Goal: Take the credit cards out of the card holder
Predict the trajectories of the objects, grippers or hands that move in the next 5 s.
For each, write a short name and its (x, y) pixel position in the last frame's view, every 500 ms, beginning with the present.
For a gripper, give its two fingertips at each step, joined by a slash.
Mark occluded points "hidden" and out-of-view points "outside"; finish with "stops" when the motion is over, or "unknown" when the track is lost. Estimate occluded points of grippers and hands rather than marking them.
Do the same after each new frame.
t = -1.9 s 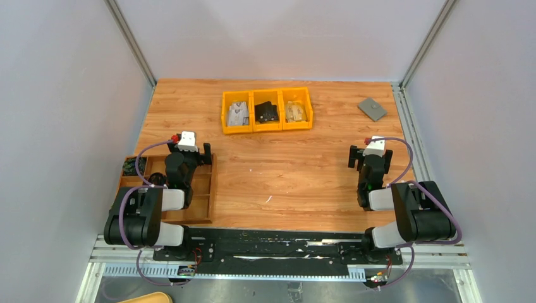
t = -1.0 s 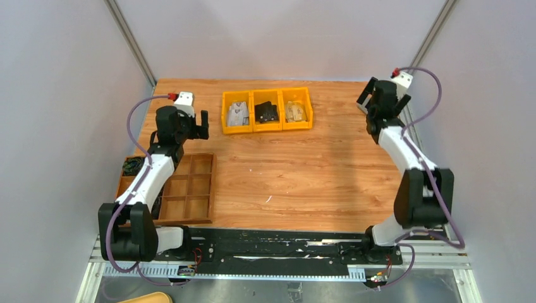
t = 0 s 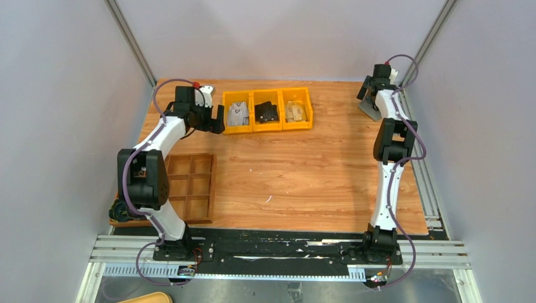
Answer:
grey card holder: (372, 109) (370, 117) (343, 144) (318, 170) (298, 187) (291, 196) (290, 197) (282, 201) (277, 198) (262, 180) (246, 157)
yellow three-compartment bin: (267, 110) (267, 110) (267, 110) (269, 110) (274, 129) (275, 139) stops
robot's left gripper: (204, 124)/(225, 128) (213, 114)/(231, 117) (222, 113)/(229, 114) (226, 118)/(230, 119) (229, 133)/(233, 134) (220, 136)/(240, 141) (218, 127)/(238, 136) (208, 133)/(229, 145) (208, 137)/(228, 149) (220, 142)/(239, 148) (235, 147)/(247, 147)
robot's right gripper: (364, 99)/(383, 107) (361, 107)/(375, 114) (335, 134)/(348, 139) (309, 159)/(320, 163) (285, 177)/(297, 179) (279, 190)/(297, 184) (284, 197)/(300, 187) (281, 214)/(297, 200) (280, 209)/(292, 198) (264, 190)/(275, 179) (244, 162)/(257, 150)

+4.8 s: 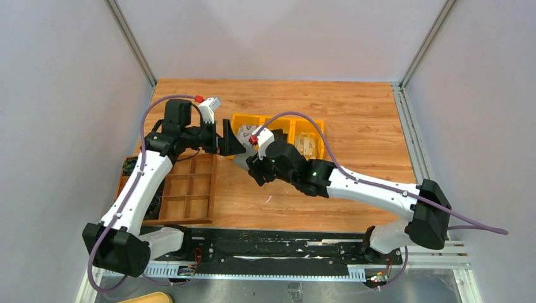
grey card holder: (249, 162) (243, 153) (238, 145) (235, 142) (235, 142) (235, 140) (235, 139) (236, 141) stops
robot's left gripper: (229, 146)/(245, 149) (241, 145)/(242, 145) (234, 139)/(235, 139) (231, 137)/(232, 137) (231, 138)/(232, 137) (231, 136)/(232, 135) (230, 134)/(231, 133) (230, 136)/(231, 136) (229, 141)/(230, 141) (232, 136)/(233, 136) (233, 135)/(234, 135)
robot's right gripper: (250, 171)/(262, 160) (246, 159)/(258, 148) (265, 132)/(278, 126) (240, 142)/(251, 135) (235, 142)/(244, 137) (238, 137)/(241, 136) (240, 133)/(240, 133) (250, 122)/(250, 122) (259, 116)/(272, 111) (255, 136)/(256, 133) (247, 134)/(245, 133)

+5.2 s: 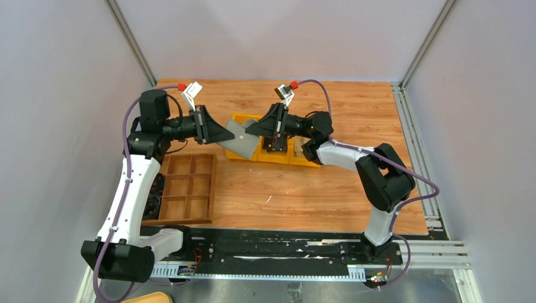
grey card holder: (240, 140) (240, 139) (238, 142) (237, 143) (238, 151) (233, 158) (229, 160) (234, 138) (234, 128) stops
robot's left gripper: (233, 135)/(234, 135) (233, 135)/(233, 135) (228, 141)/(236, 144) (229, 147)/(234, 151) (223, 144)/(233, 154) (213, 147)/(225, 167) (221, 153)/(223, 155) (228, 132)/(229, 132) (229, 125)/(229, 125) stops
robot's right gripper: (246, 130)/(245, 129) (243, 124)/(242, 125) (241, 124)/(241, 124) (240, 128)/(240, 128) (238, 133)/(238, 133) (234, 140)/(234, 140) (227, 151)/(226, 148) (260, 138)/(258, 130) (262, 144)/(258, 137) (256, 138)/(255, 134) (250, 126)/(249, 121)

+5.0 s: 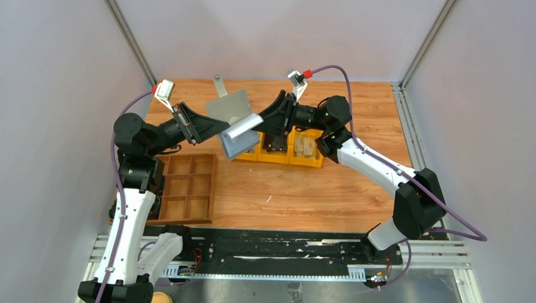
grey card holder: (234, 124) (234, 126) (236, 126) (231, 132) (229, 133) (227, 131) (228, 130) (228, 130) (227, 129) (228, 132) (228, 133)
robot's left gripper: (228, 123)/(229, 123) (229, 125)/(229, 125) (211, 120)/(219, 125) (215, 129)/(221, 137) (220, 128)/(220, 128) (218, 125)/(219, 125) (219, 123)/(219, 123) (220, 125)/(220, 125) (219, 125)/(220, 125) (220, 126)/(220, 126) (220, 129)/(220, 129)
robot's right gripper: (250, 126)/(249, 121) (243, 123)/(241, 120) (244, 118)/(244, 118) (243, 120)/(243, 120) (236, 127)/(233, 127) (244, 146)/(240, 144) (249, 154)/(245, 148) (249, 153)/(248, 150) (247, 145)/(247, 144) (245, 142)/(245, 140) (247, 149)/(245, 144)

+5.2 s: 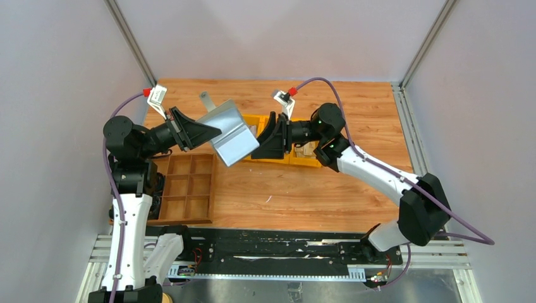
grey card holder: (229, 133) (228, 134) (225, 131) (225, 132) (227, 135) (227, 138) (228, 142) (231, 150) (233, 156) (234, 162) (236, 164)
robot's left gripper: (220, 129)/(220, 129) (220, 128)/(220, 128) (220, 129)/(220, 129) (219, 129)/(219, 129) (220, 131)/(220, 132) (220, 134)/(220, 134) (210, 126)/(217, 130) (211, 134)/(223, 147) (212, 141)/(219, 149) (223, 151)/(225, 156) (224, 155)/(225, 160)
robot's right gripper: (251, 155)/(248, 149) (252, 155)/(251, 153) (247, 148)/(246, 147) (242, 140)/(241, 139) (243, 139)/(242, 136) (237, 135)/(236, 133) (235, 136)/(235, 136) (237, 139)/(237, 139) (236, 151)/(237, 151) (236, 158)/(236, 157) (239, 160)/(239, 159)

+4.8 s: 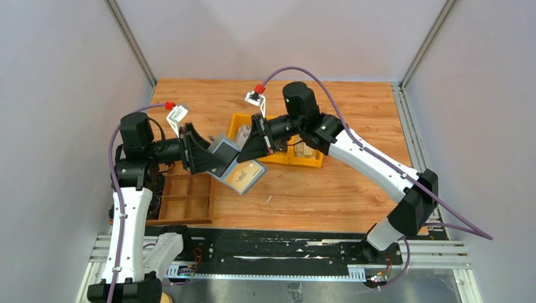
grey card holder: (235, 164) (236, 163) (222, 138) (223, 130) (223, 128) (222, 128) (222, 128) (222, 126) (222, 127) (223, 131) (222, 126)
robot's left gripper: (224, 154)/(226, 161) (224, 157)/(225, 158) (216, 137)/(216, 137) (216, 127)/(216, 127) (219, 126)/(219, 126) (218, 128)/(220, 128) (220, 128)/(220, 128) (220, 126)/(220, 126) (219, 128)/(219, 129) (218, 127)/(219, 127) (217, 121)/(217, 121)
robot's right gripper: (237, 160)/(237, 159) (238, 159)/(238, 158) (250, 129)/(254, 125) (230, 132)/(231, 131) (225, 131)/(226, 133) (222, 129)/(222, 129) (223, 130)/(223, 130) (227, 130)/(226, 131) (226, 125)/(225, 125) stops

